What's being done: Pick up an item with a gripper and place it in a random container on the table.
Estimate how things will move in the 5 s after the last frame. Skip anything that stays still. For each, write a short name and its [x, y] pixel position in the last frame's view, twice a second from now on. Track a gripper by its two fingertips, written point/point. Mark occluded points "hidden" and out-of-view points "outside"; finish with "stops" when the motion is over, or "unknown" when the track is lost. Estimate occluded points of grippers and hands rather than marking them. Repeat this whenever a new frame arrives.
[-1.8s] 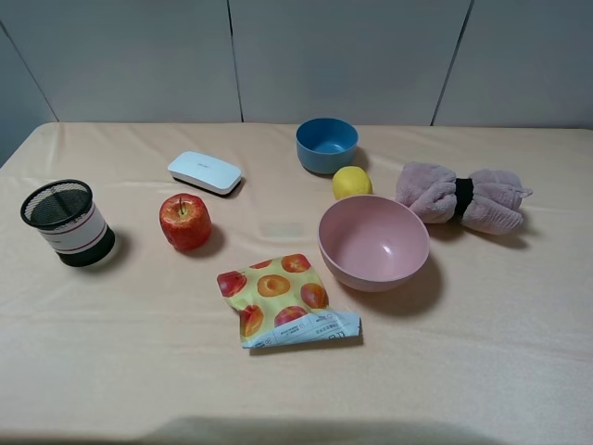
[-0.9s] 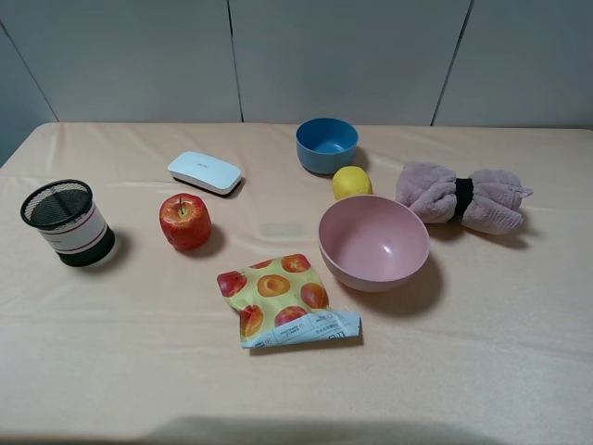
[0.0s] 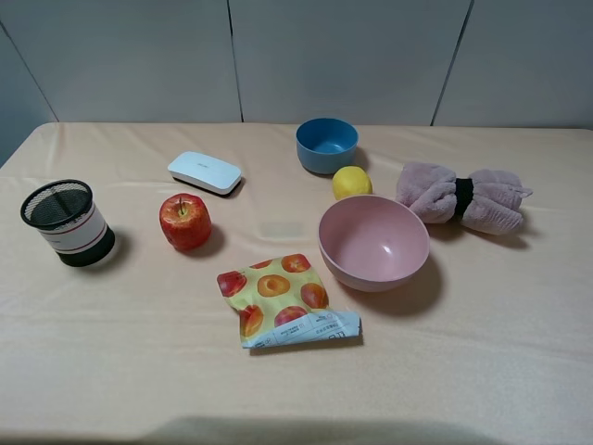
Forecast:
black robot gripper: outside outside outside [504, 105]/[561, 74] [404, 99]/[472, 76] [338, 123]/[397, 99] [327, 149]/[382, 129] [332, 173]/[383, 156] [332, 190]/[381, 173] [332, 198]/[379, 181] [337, 198]/[377, 182]

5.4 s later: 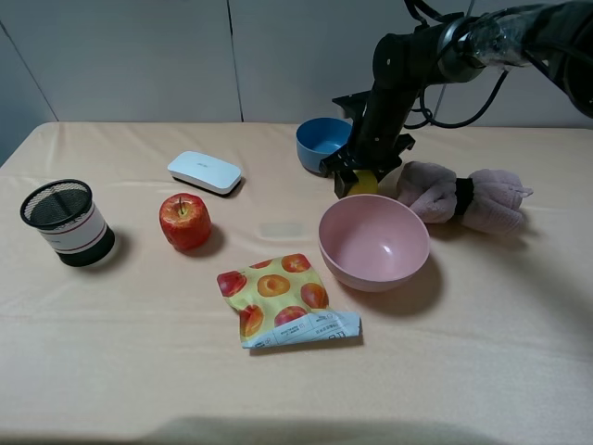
yellow lemon: [360, 184] [364, 170] [369, 149] [367, 132] [359, 114] [343, 106] [336, 114] [330, 125] [323, 137] stops
black robot gripper: [341, 197]/[375, 182] [343, 181]/[380, 166] [346, 159]/[385, 143] [344, 142]/[384, 127] [336, 123]/[375, 109] [322, 111]/[360, 100] [316, 118]/[352, 108] [311, 125]/[352, 115] [306, 130]/[354, 119] [309, 126]/[358, 115] [321, 118]/[373, 105]

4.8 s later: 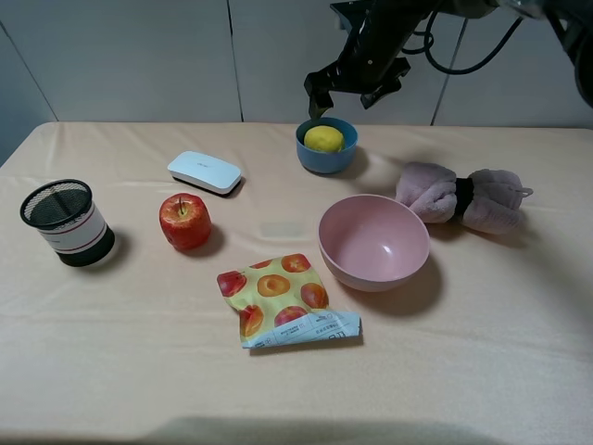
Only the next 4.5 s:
black robot gripper: [314, 118]/[365, 107] [334, 117]/[389, 102] [343, 93]/[403, 76] [388, 111]/[455, 89] [439, 133]/[516, 106] outside outside outside outside outside

